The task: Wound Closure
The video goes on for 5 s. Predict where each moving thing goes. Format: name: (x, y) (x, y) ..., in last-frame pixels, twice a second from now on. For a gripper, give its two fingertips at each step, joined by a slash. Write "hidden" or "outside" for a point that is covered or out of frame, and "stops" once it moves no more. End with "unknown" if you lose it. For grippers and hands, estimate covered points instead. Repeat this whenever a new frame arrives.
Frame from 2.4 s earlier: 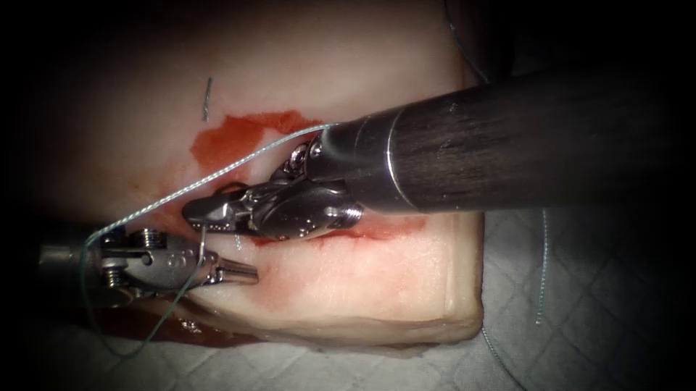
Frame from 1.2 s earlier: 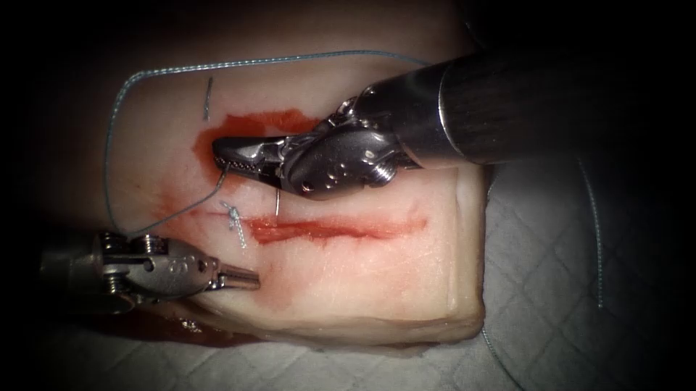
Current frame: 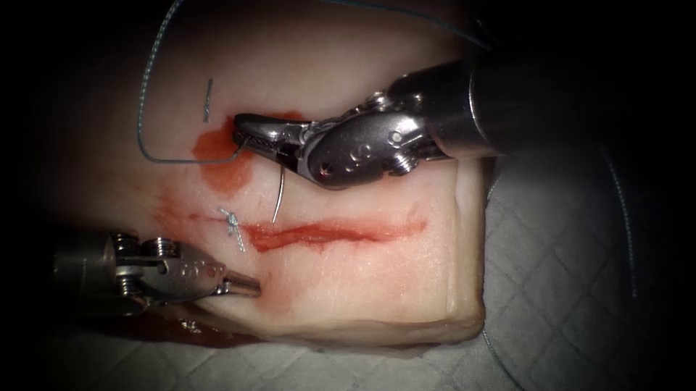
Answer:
curved suture needle: (268, 162) (234, 175) (222, 174) (227, 175) (219, 177) (218, 181) (223, 182) (228, 183) (227, 187) (223, 196) (226, 200)
teal suture thread: (315, 71) (280, 109) (262, 126) (265, 130) (260, 130) (261, 135) (265, 136) (268, 137) (267, 143) (262, 154) (262, 160)
right gripper: (236, 119)/(236, 136) (193, 145)/(196, 161) (177, 149)/(181, 167) (182, 152)/(186, 169) (172, 154)/(177, 170) (171, 159)/(176, 175) (177, 161)/(182, 177) (182, 163)/(187, 178) (182, 169)/(187, 184) (178, 179)/(183, 194) (180, 182)/(185, 197)

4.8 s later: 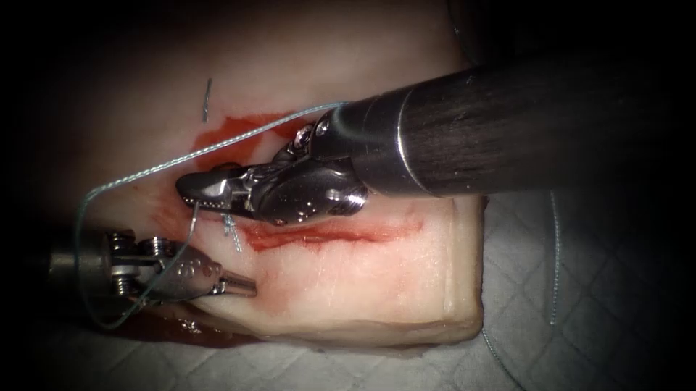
curved suture needle: (224, 201) (229, 198) (236, 188) (233, 192) (242, 180) (253, 170) (258, 167) (262, 165) (266, 163) (266, 167) (266, 173)
teal suture thread: (260, 161) (265, 159) (272, 149) (269, 147) (278, 120) (298, 89) (323, 72) (349, 59) (375, 46) (389, 39) (400, 34)
right gripper: (177, 184)/(183, 199) (184, 180)/(189, 195) (191, 171)/(197, 186) (189, 176)/(195, 190) (200, 157)/(204, 174) (214, 139)/(216, 156) (226, 129)/(226, 145) (236, 119)/(236, 136) (247, 110)/(245, 128) (251, 110)/(248, 127) (254, 113)/(250, 128)

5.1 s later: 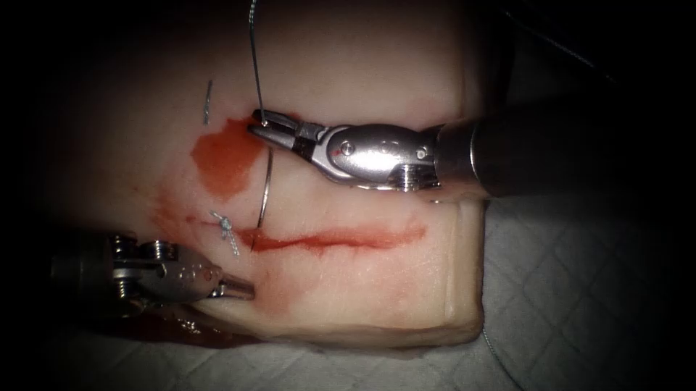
curved suture needle: (266, 174) (270, 181) (273, 180) (275, 177) (276, 176) (273, 174) (270, 174) (218, 157) (154, 136) hidden hidden
teal suture thread: (402, 33) (410, 36) (416, 38) (419, 38) (419, 38) (401, 47) (388, 49) (369, 95) (348, 152) (310, 157) (317, 154)
left gripper: (254, 287)/(253, 298) (232, 253)/(239, 309) (243, 216)/(232, 292) (277, 194)/(240, 269) (285, 224)/(268, 258) (275, 230)/(271, 247) (269, 228)/(267, 242) (202, 151)/(204, 164) (120, 56)/(126, 68) outside outside
right gripper: (254, 113)/(250, 128) (261, 121)/(256, 134) (265, 122)/(260, 135) (268, 119)/(262, 133) (268, 118)/(263, 132) (287, 98)/(263, 140) (296, 81)/(261, 129) (281, 80)/(244, 129) (262, 83)/(225, 134) (289, 51)/(248, 105) (357, 74)/(320, 119)

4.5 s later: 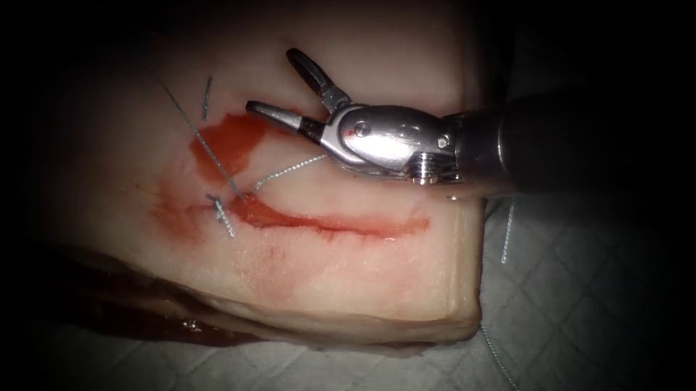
curved suture needle: hidden hidden (239, 149) (286, 190) (325, 224) (331, 233) (332, 215) (304, 164) (269, 168) (264, 164) (266, 154)
teal suture thread: (310, 157) (317, 154) (321, 154) (324, 154) (327, 152) (328, 152) (331, 150) (327, 156) (322, 164) (324, 166) (329, 168)
left gripper: outside outside (277, 216)/(273, 231) (319, 266)/(313, 279) (348, 302)/(342, 313) (362, 307)/(331, 332) (312, 173)/(267, 333) (231, 217)/(223, 264) (246, 228)/(243, 235) (251, 224)/(247, 229) (248, 222)/(244, 227)
right gripper: (289, 51)/(248, 105) (357, 74)/(320, 119) (377, 111)/(343, 150) (342, 144)/(312, 179) (327, 162)/(303, 191) (322, 178)/(306, 203) (320, 153)/(311, 168) (290, 92)/(283, 112) (255, 99)/(249, 120) (249, 99)/(244, 119) (251, 92)/(246, 112)

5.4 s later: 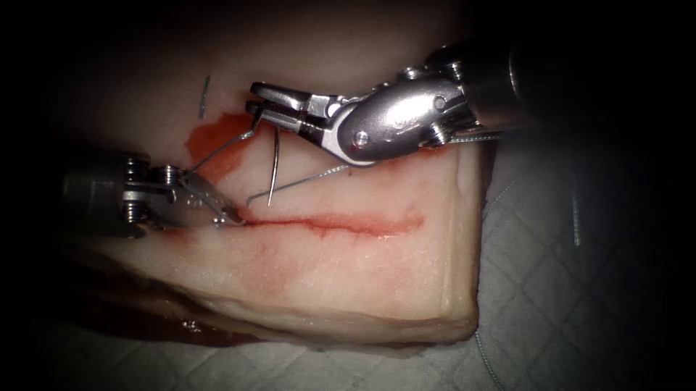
curved suture needle: (268, 147) (256, 163) (253, 181) (249, 199) (244, 198) (250, 194) (252, 190) (253, 188) (253, 182) (252, 177) (252, 176)
teal suture thread: (332, 169) (332, 176) (332, 183) (332, 190) (332, 190) (329, 189) (328, 188) (327, 187) stops
left gripper: (246, 220)/(241, 225) (245, 232)/(239, 237) (247, 242)/(241, 248) (249, 251)/(242, 259) (247, 250)/(242, 258) (232, 214)/(233, 251) (256, 265)/(253, 275) (259, 277)/(256, 287) stops
right gripper: (252, 87)/(247, 106) (236, 112)/(232, 130) (232, 135)/(229, 152) (228, 158)/(225, 174) (224, 156)/(221, 173) (231, 147)/(227, 165) (236, 142)/(231, 159) (238, 137)/(233, 155) (239, 130)/(234, 147) (238, 123)/(232, 140) (239, 121)/(233, 138)

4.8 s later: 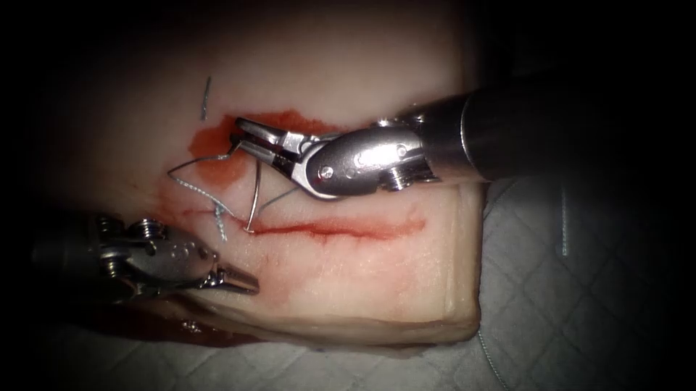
curved suture needle: (250, 176) (257, 176) (253, 180) (253, 184) (253, 188) (254, 191) (259, 188) (256, 189) (253, 190) (254, 194) (258, 195)
left gripper: (258, 281)/(256, 292) (258, 282)/(256, 293) (258, 282)/(256, 294) (259, 284)/(256, 296) (259, 285)/(257, 297) (260, 286)/(258, 298) (240, 288)/(238, 300) (221, 274)/(219, 285) (222, 274)/(219, 285) (222, 274)/(220, 285) (166, 203)/(147, 291)
right gripper: (237, 121)/(231, 138) (242, 121)/(237, 138) (238, 127)/(233, 144) (242, 129)/(235, 146) (245, 130)/(238, 147) (250, 131)/(242, 147) (260, 128)/(252, 142) (258, 127)/(249, 140) (256, 132)/(247, 146) (261, 134)/(251, 148) (265, 138)/(256, 150)

